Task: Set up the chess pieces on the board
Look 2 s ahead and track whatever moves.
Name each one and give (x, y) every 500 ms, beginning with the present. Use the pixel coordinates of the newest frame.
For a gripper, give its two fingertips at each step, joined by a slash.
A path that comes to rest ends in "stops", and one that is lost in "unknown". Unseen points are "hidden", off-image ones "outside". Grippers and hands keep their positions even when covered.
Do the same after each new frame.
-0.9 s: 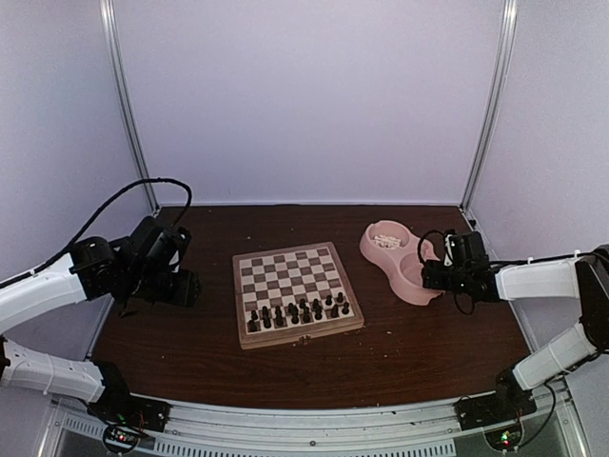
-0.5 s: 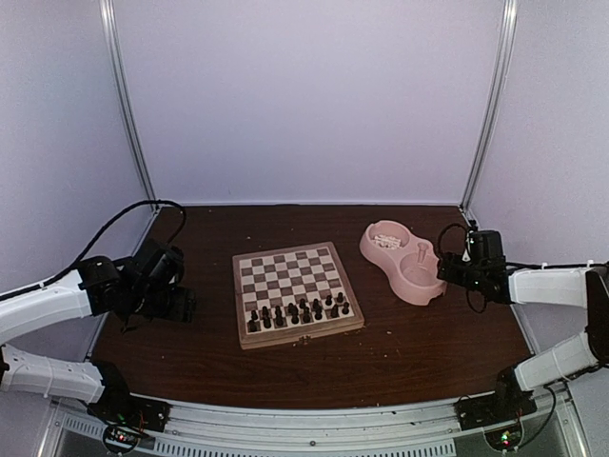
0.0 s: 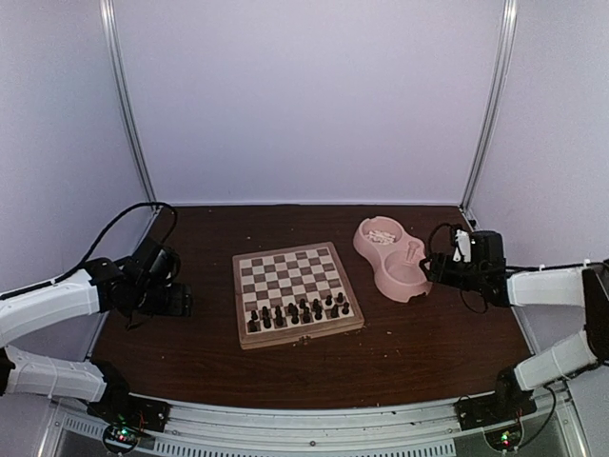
robot's left gripper: (163, 301)/(191, 301) (154, 267)/(190, 276) (129, 265)/(166, 273) (136, 277)/(168, 284) (148, 262)/(179, 269)
robot's right gripper: (420, 262)/(439, 267) (458, 244)/(487, 250) (454, 254)/(487, 252) (451, 251)/(482, 249) (450, 249)/(481, 247)

